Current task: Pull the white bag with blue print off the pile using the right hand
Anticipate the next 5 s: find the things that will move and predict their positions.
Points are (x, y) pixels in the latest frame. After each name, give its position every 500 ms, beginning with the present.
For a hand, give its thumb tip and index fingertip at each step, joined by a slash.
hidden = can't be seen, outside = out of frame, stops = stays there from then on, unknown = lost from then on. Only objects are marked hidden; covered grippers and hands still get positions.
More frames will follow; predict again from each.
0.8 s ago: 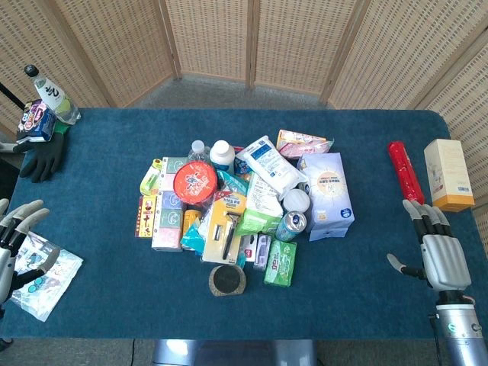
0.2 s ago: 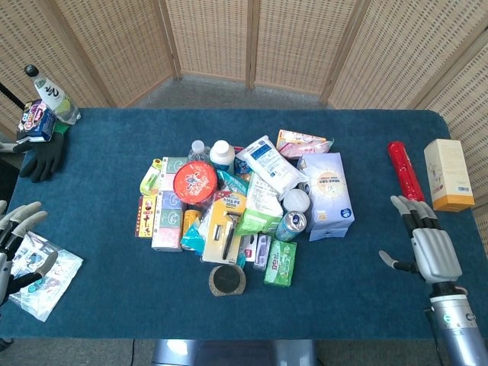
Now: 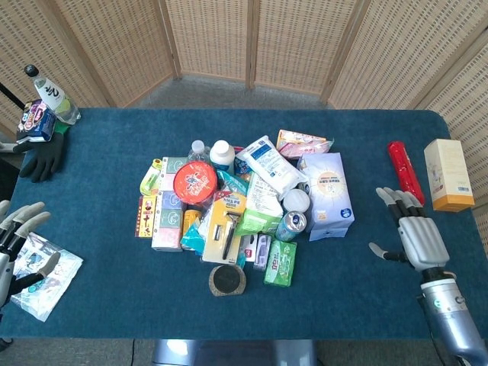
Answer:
white bag with blue print: (326, 195) (326, 195) (326, 195) (325, 194) (337, 184) (344, 178) (344, 178) (344, 178) (346, 180) (346, 185) (340, 173)
left robot hand: (58, 254)/(50, 214) (59, 253)/(52, 213) (59, 253)/(52, 213) (59, 255)/(50, 214) (63, 256)/(55, 216) (62, 258)/(53, 217) (56, 260)/(45, 217) (52, 262)/(39, 219) (51, 265)/(37, 222) (55, 265)/(42, 223) (61, 268)/(49, 226)
right robot hand: (371, 244)/(377, 189) (344, 229)/(338, 176) (334, 220)/(319, 177) (329, 227)/(316, 183) (359, 208)/(351, 162) (367, 199)/(365, 149) (344, 199)/(346, 147) (334, 194)/(337, 145) (336, 191)/(345, 149) (338, 188)/(346, 151) (335, 185)/(342, 139)

